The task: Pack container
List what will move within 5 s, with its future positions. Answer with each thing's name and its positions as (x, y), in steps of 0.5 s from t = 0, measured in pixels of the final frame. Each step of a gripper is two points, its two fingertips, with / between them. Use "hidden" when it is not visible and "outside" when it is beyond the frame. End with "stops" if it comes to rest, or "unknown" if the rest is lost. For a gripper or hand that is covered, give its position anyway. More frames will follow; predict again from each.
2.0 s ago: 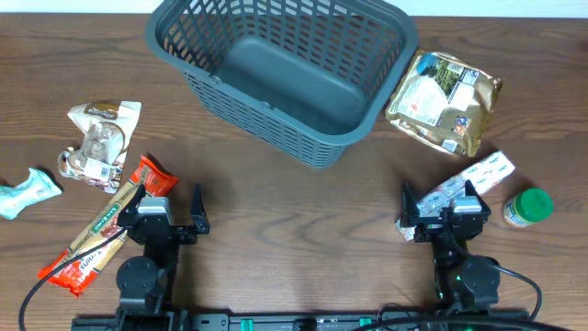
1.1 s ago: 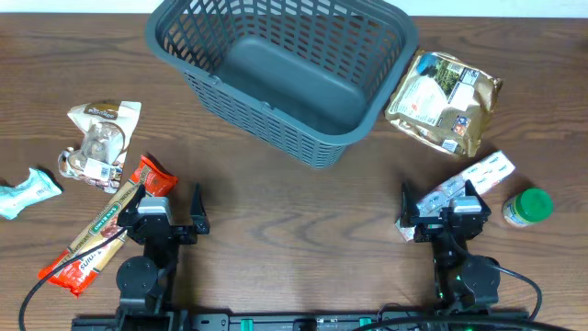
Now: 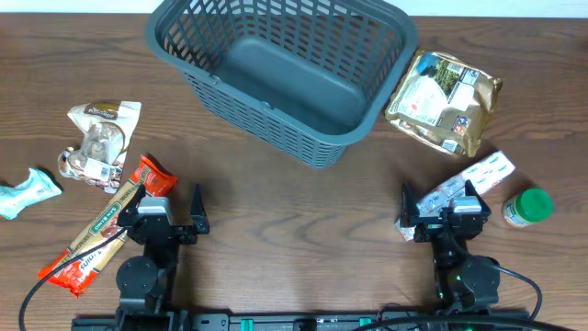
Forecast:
robot's left gripper: (146, 187)/(195, 185) (146, 187)/(195, 185) (122, 176)/(178, 168) (111, 153)/(174, 146) (143, 150)/(144, 150) (155, 85)/(156, 85) (201, 48)/(202, 49) (212, 44)/(213, 45) (212, 43)/(213, 43) (218, 49)/(219, 50) (218, 63)/(219, 64)
robot's right gripper: (409, 185)/(459, 182) (407, 185)/(454, 184) (399, 177)/(442, 176) (405, 169)/(456, 175) (413, 160)/(413, 160) (360, 145)/(360, 145) (327, 141)/(327, 141) (325, 139)/(325, 139) (306, 147)/(306, 147) (302, 151)/(302, 151) (319, 138)/(319, 138)

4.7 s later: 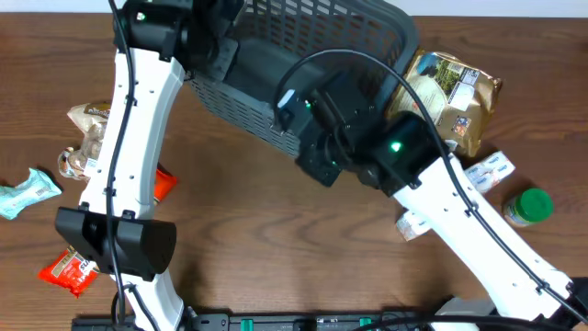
grey plastic basket: (281, 75) (275, 70) (268, 66) (259, 65) (257, 67) (257, 67) (257, 67) (257, 67) (259, 67) (262, 68) (266, 69)
robot's left gripper: (218, 55)/(219, 56) (218, 71)/(219, 71) (216, 80)/(217, 80) (218, 91)/(219, 91) (228, 93)/(228, 94) (193, 67)/(199, 69) (114, 79)/(116, 78) (105, 88)/(107, 88) stops
robot's right gripper: (307, 146)/(307, 146) (327, 133)/(327, 133) (334, 128)/(334, 128) (341, 123)/(341, 123) (342, 124)/(342, 124) (308, 130)/(308, 130) (372, 32)/(372, 32) (348, 38)/(348, 38) (343, 38)/(343, 38) (354, 40)/(354, 40) (365, 42)/(365, 42)

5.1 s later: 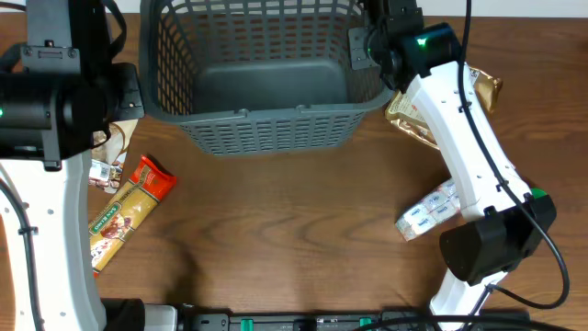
gold foil pouch: (444, 102) (444, 102) (444, 102) (444, 102) (444, 102) (443, 101) (443, 99) (442, 97) (469, 72) (450, 36) (344, 29)
robot's left gripper: (106, 91)/(107, 91) (105, 91)/(108, 91) (80, 95)/(131, 89) (80, 95)/(132, 89) (80, 96)/(132, 89) (80, 97)/(132, 90) (80, 98)/(132, 91) (80, 100)/(132, 94) (80, 101)/(132, 94) (81, 105)/(132, 98) (81, 108)/(132, 102)
robot's right gripper: (368, 42)/(368, 42) (357, 46)/(362, 44) (383, 20)/(442, 14) (548, 54)/outside (482, 103)/(517, 129) (449, 103)/(481, 123) (439, 107)/(471, 125) (455, 111)/(456, 112) (474, 104)/(474, 104) outside outside

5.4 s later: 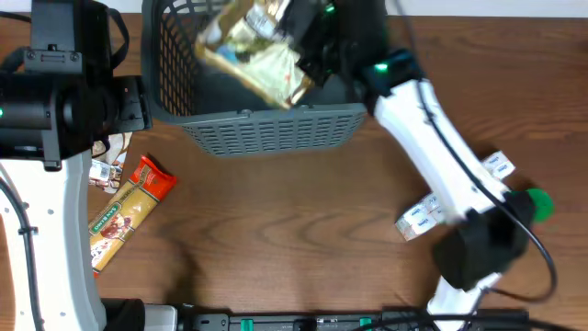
gold foil pouch: (262, 51) (274, 75) (288, 85) stops
long white tissue multipack: (456, 196) (456, 196) (456, 196) (456, 196) (456, 196) (456, 196) (456, 195) (471, 146) (458, 70) (360, 41) (279, 72)
robot's right gripper: (295, 45)/(295, 45) (290, 87)/(301, 68) (294, 28)/(321, 2) (495, 54)/(545, 91) (479, 138)/(510, 180) (447, 163)/(473, 202) (438, 192)/(453, 214) (447, 179)/(450, 182) (482, 39)/(487, 40) (344, 27)/(348, 23) (289, 80)/(289, 76)

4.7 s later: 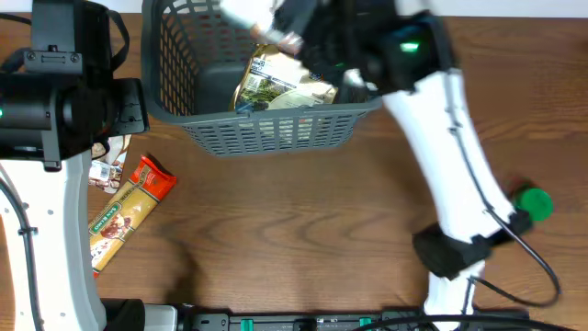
long white tissue multipack: (296, 44) (271, 86) (280, 128) stops
beige dried mushroom bag: (100, 145) (100, 145) (100, 145) (100, 145) (100, 145) (100, 145) (100, 145) (101, 144) (101, 143) (83, 111) (141, 50)
robot's left gripper: (84, 112)/(129, 107) (84, 113)/(129, 107) (84, 112)/(130, 107) (44, 122)/(99, 108) outside/(61, 100) (40, 133)/(91, 125) (75, 145)/(120, 150) (80, 143)/(122, 150) (100, 149)/(104, 149) (84, 129)/(92, 128) (118, 29)/(129, 33)
robot's right gripper: (306, 48)/(308, 43) (288, 92)/(290, 83) (283, 105)/(291, 59) outside (498, 7)/(573, 10) (509, 13)/(586, 17) (503, 13)/(576, 18) (500, 16)/(572, 21) (499, 19)/(571, 24) (498, 23)/(569, 28) (498, 25)/(569, 30)

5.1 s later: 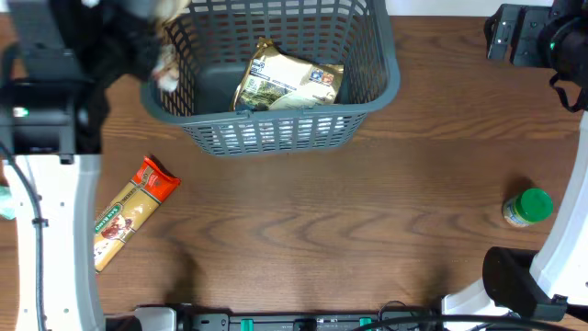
beige dried mushroom bag: (156, 37) (256, 40) (273, 76) (271, 83) stops
red-ended spaghetti packet: (110, 226) (110, 226) (110, 226) (110, 226) (110, 226) (110, 226) (110, 226) (110, 226) (112, 222) (121, 204) (97, 171)
robot's left gripper: (144, 4)/(154, 11) (245, 6)/(251, 14) (247, 57)/(266, 92) outside/(227, 45) (80, 140)/(145, 157) (89, 187)/(142, 188) (96, 199)/(139, 214) (94, 211)/(132, 229) (106, 218)/(134, 232) (117, 202)/(134, 203) (78, 147)/(82, 146)

